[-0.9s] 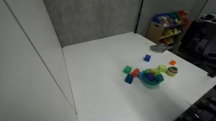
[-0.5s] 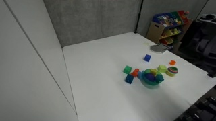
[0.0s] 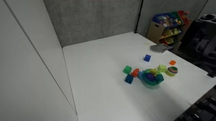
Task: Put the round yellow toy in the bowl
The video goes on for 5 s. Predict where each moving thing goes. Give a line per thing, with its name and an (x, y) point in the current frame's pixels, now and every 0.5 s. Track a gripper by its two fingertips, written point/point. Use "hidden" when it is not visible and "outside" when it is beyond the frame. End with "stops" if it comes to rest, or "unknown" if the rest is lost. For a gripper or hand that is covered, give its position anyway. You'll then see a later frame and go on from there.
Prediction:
gripper: outside (204, 45)/(194, 51) (188, 46)/(177, 49) (176, 53)/(165, 52) (171, 53)/(160, 52) (167, 59)/(157, 57) (163, 65)/(153, 63) (159, 69)/(151, 67) (155, 69)/(153, 68) (154, 67)/(154, 67) (156, 68)/(151, 66)

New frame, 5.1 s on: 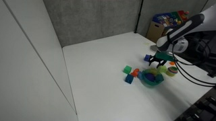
yellow gear-shaped toy: (153, 72) (153, 72) (152, 71) (148, 64) (147, 62) (151, 64) (154, 70) (154, 73) stops
gripper: (157, 68)/(150, 66) (155, 69)/(150, 67) (153, 68)/(152, 68) (150, 62)/(149, 62) (149, 59)/(149, 59) (153, 61)/(152, 61) (156, 67)/(155, 67) (158, 69)/(154, 69) (163, 63)/(153, 63) (170, 55)/(159, 56) (186, 45)/(173, 47)

